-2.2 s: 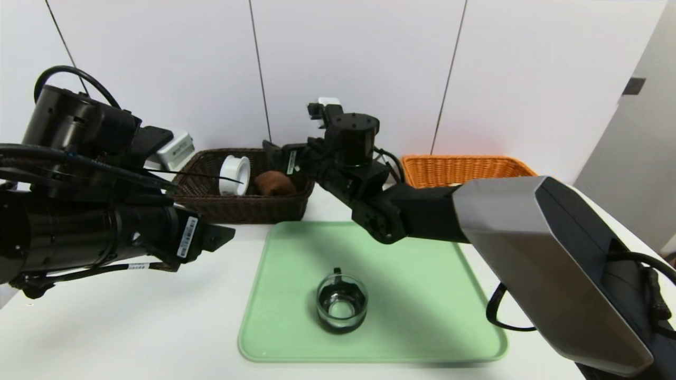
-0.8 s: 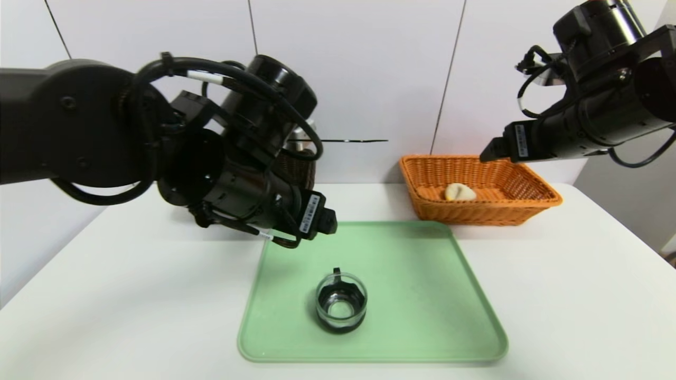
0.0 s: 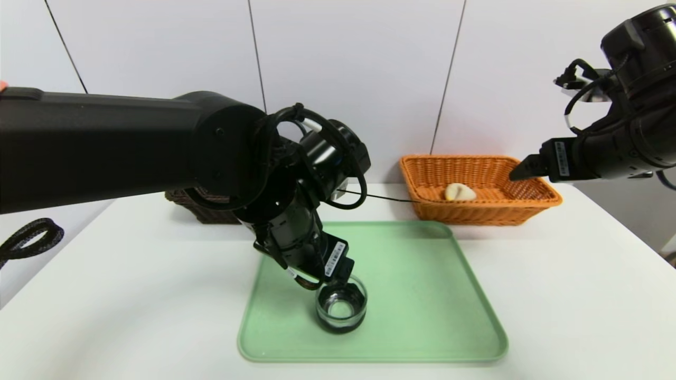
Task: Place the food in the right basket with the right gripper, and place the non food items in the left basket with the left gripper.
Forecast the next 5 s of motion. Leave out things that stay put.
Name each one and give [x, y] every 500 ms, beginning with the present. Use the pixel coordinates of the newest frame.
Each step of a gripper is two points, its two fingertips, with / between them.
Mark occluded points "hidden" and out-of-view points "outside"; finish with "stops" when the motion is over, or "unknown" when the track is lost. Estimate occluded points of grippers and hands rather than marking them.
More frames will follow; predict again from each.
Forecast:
clear glass cup: [341, 301] [341, 301] [341, 301] [341, 301] [341, 301] [341, 301] [341, 301] [340, 301] [335, 290] [339, 265] [338, 231]
robot's left gripper: [289, 253]/[344, 278] [293, 259]/[346, 285] [299, 270]/[352, 295] [294, 272]/[346, 293] [292, 271]/[343, 291] [295, 274]/[346, 294] [295, 276]/[346, 295] [308, 279]/[331, 287] [314, 279]/[317, 280] [320, 259]/[323, 260] [319, 221]/[321, 222]
robot's right gripper: [517, 179]/[580, 175] [520, 179]/[584, 176] [518, 181]/[581, 177] [517, 182]/[580, 179] [512, 178]/[573, 174] [509, 178]/[569, 175] [506, 180]/[566, 176] [502, 177]/[561, 174] [500, 175]/[558, 171] [499, 175]/[556, 172] [496, 177]/[552, 174]

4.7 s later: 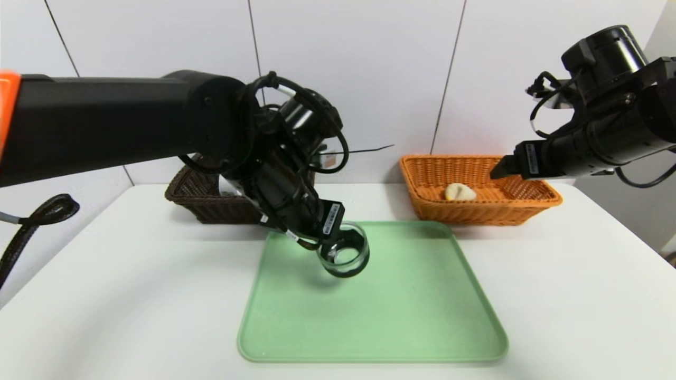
clear glass cup: [343, 249] [331, 217] [307, 182] [278, 152] [263, 147] [259, 155] [256, 163] [253, 170] [249, 178] [243, 183] [246, 187]
white round container: [235, 175] [235, 175] [235, 175] [235, 175] [235, 175] [235, 177] [231, 179] [226, 180] [222, 181] [223, 178] [225, 175]
robot's left gripper: [323, 239]/[325, 240] [313, 211]/[315, 212] [289, 180]/[292, 180] [255, 146]/[257, 146] [246, 146]/[248, 146] [242, 152]/[244, 152] [242, 165]/[244, 165] [243, 170]/[245, 170] [232, 171]/[256, 168] [226, 162]/[261, 158] [213, 126]/[257, 124]
robot's right gripper: [497, 177]/[555, 173] [494, 177]/[550, 173] [492, 179]/[548, 175] [491, 181]/[547, 177] [493, 183]/[549, 180] [494, 185]/[550, 180] [494, 185]/[551, 181] [495, 186]/[552, 181] [494, 188]/[551, 183] stops

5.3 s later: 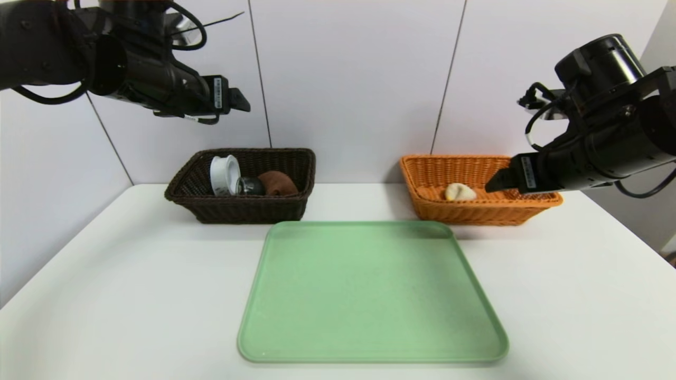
robot's left gripper: [200, 111]/[248, 108] [169, 121]/[224, 118] [80, 155]/[150, 152] outside/[38, 258] outside outside outside outside outside outside outside
robot's right gripper: [492, 190]/[550, 184] [497, 193]/[556, 186] [516, 210]/[579, 202] [578, 262]/[651, 253] [672, 284]/outside outside outside outside outside outside outside

